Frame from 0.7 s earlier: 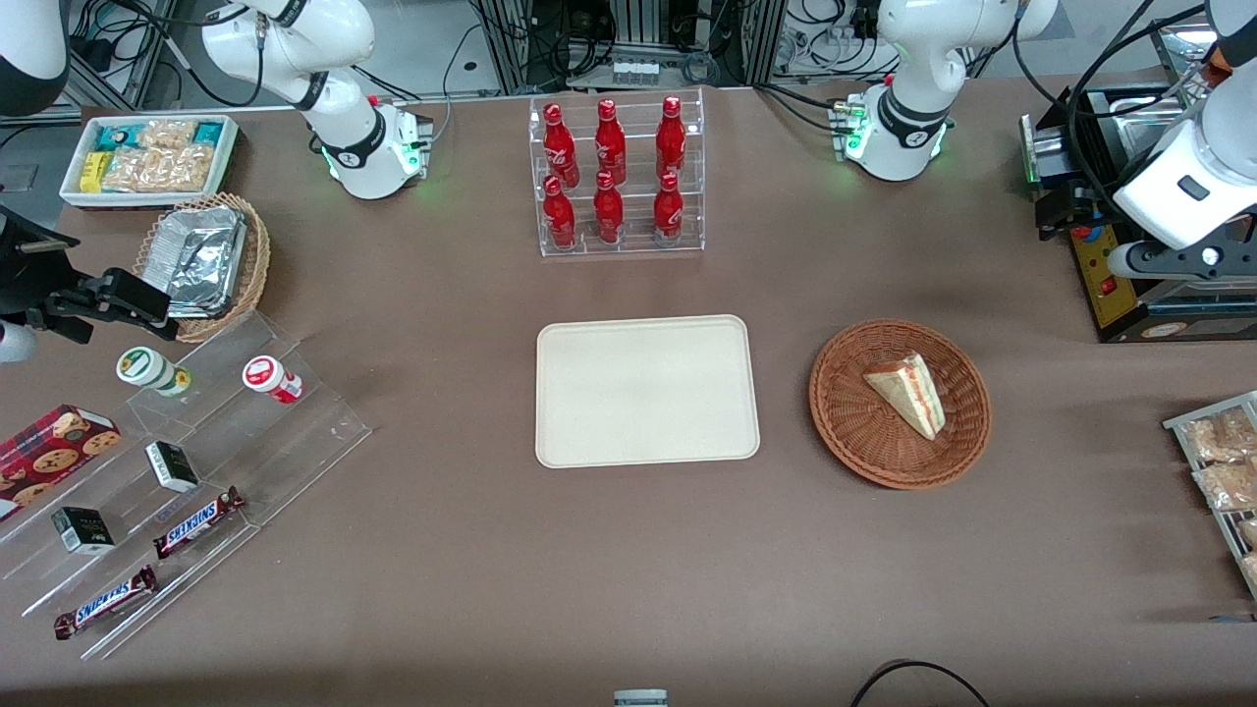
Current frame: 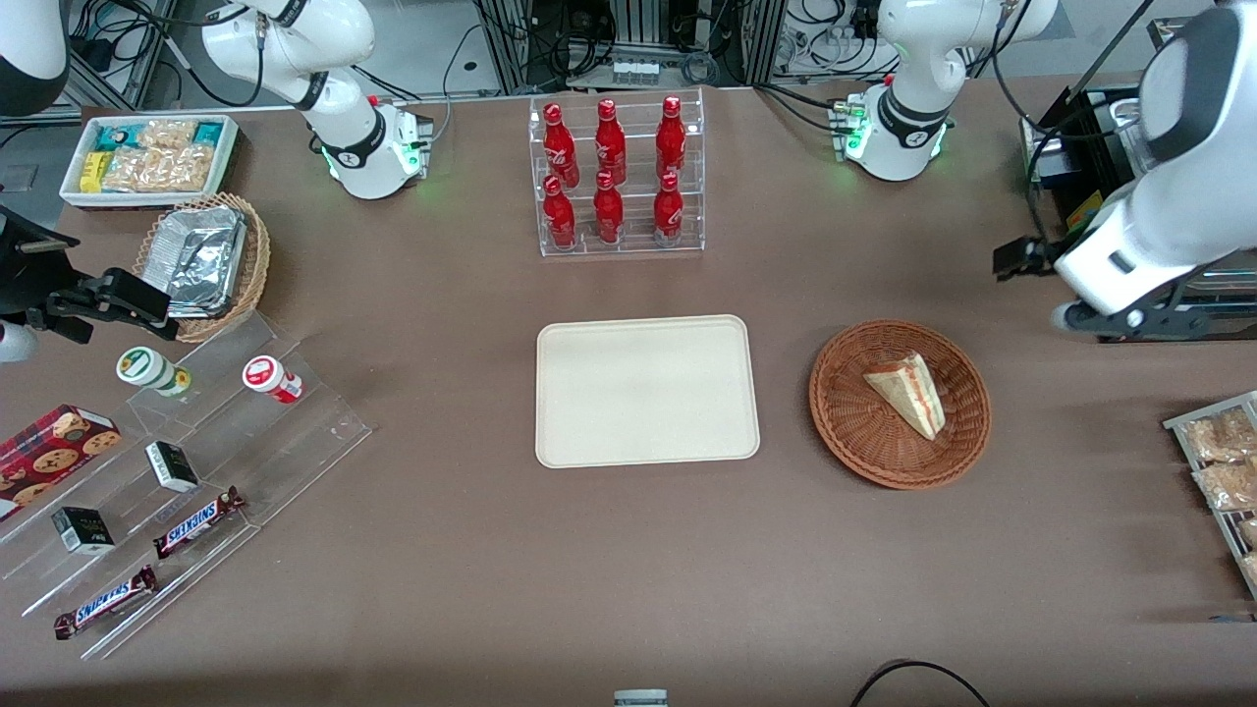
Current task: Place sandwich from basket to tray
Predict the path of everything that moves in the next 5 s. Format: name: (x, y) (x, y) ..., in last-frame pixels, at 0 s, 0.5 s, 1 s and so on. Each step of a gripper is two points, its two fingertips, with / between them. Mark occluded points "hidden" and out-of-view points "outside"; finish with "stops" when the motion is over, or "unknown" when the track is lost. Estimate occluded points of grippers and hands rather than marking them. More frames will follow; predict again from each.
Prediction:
triangular sandwich: (907, 393) (907, 393) (907, 393) (907, 393) (907, 393) (907, 390) (907, 382) (878, 380) (782, 391) (687, 402) (656, 400)
gripper: (1003, 275)/(1080, 279) (953, 331)/(1018, 336) (926, 349)/(985, 348) (911, 369)/(955, 339) (899, 390)/(930, 351) (892, 395)/(919, 359) (906, 373)/(917, 360) (875, 356)/(883, 352) (755, 360)/(765, 358) (666, 373)/(675, 371) (639, 381)/(647, 378)

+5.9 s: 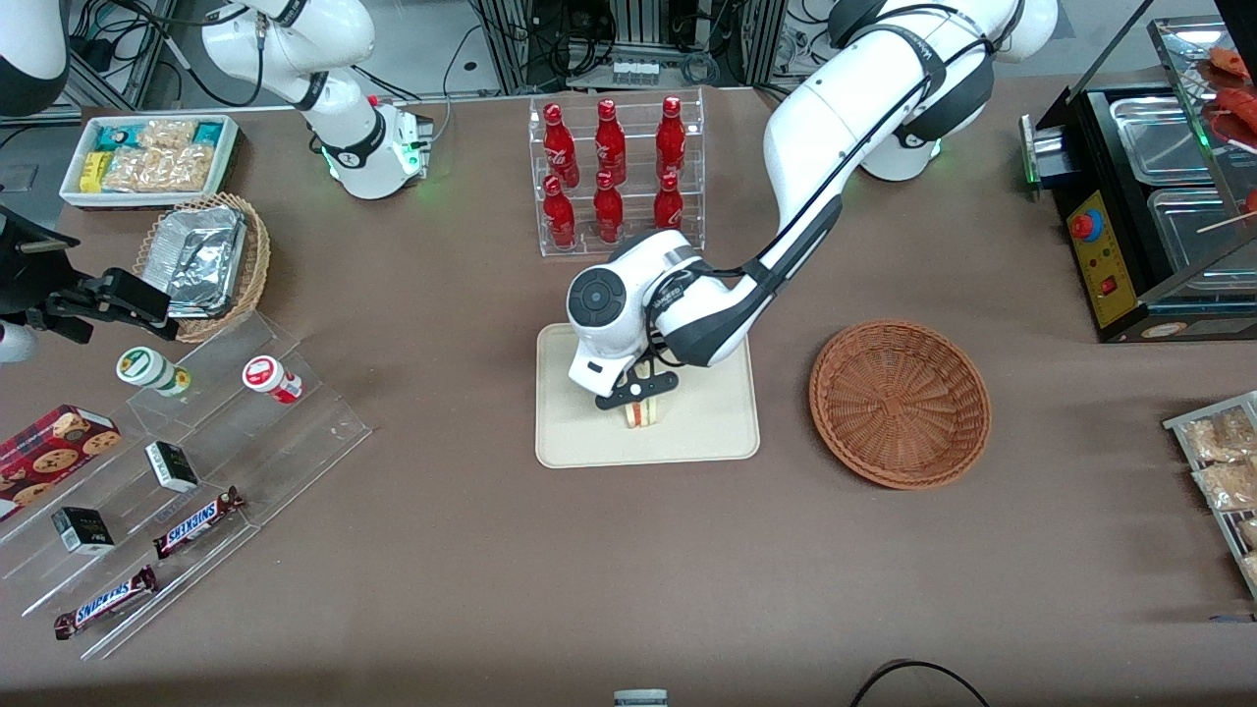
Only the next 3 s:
gripper: (632, 366)/(640, 363) (613, 374)/(651, 361) (615, 367)/(671, 347) (711, 392)/(769, 366) (806, 383)/(869, 361) (896, 310)/(966, 299) (1014, 233)/(1093, 232)

